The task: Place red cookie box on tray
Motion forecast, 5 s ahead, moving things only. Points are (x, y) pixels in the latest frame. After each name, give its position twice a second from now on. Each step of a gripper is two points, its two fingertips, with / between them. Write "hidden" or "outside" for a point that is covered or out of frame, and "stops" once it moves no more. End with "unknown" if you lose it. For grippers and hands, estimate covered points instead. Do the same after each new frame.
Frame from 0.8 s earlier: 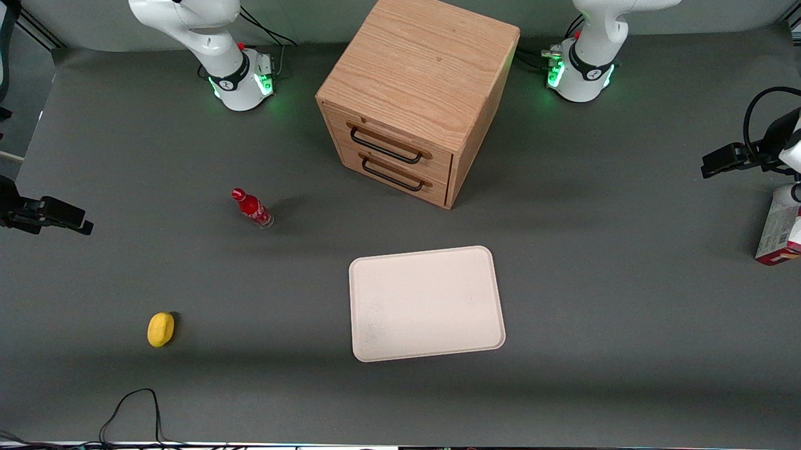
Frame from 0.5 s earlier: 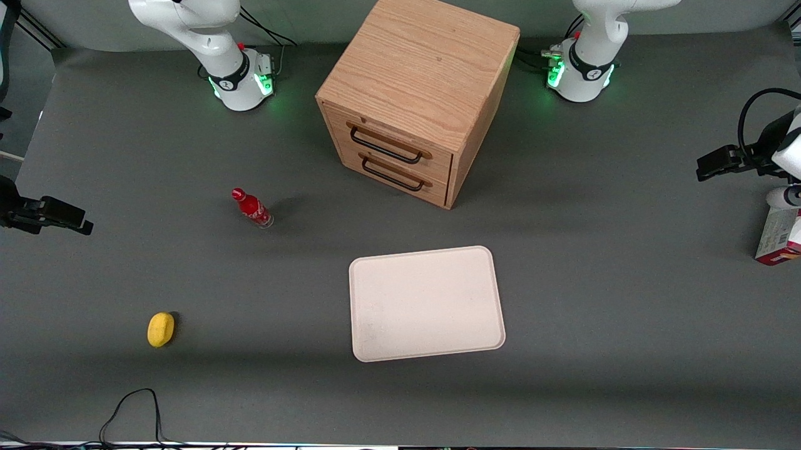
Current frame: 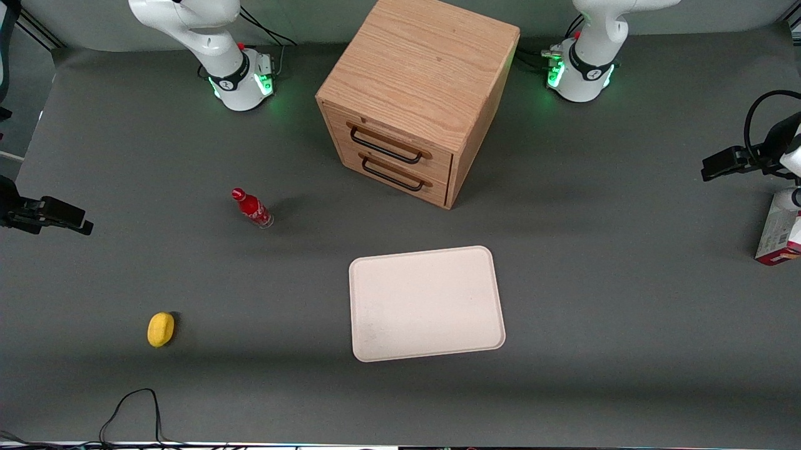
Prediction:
red and white cookie box: (783, 224) (783, 224) (783, 224) (783, 224) (783, 224) (783, 224) (783, 224) (783, 224) (781, 220) (794, 214) (795, 192)
right gripper: (703, 176)/(705, 162) (726, 176)/(728, 162) outside outside outside (793, 198)/(800, 198) (776, 205)/(784, 198) (771, 213)/(780, 202) (780, 219)/(789, 206) outside outside

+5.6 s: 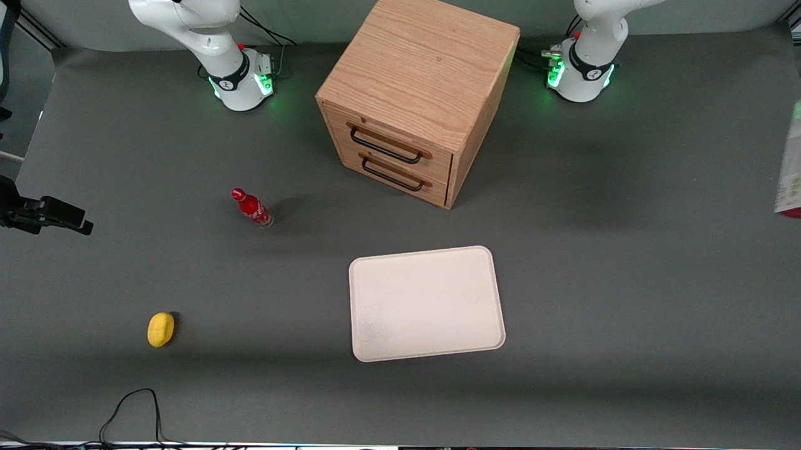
red and white cookie box: (797, 162) (695, 203) (592, 244) (489, 285) (483, 289) stops
right gripper: outside outside outside (476, 292)/(491, 290) (474, 294)/(489, 291) (474, 294)/(490, 292) (476, 292)/(495, 289) (506, 265)/(513, 257) (578, 225)/(578, 213) (676, 185)/(677, 172) (711, 169)/(714, 155)

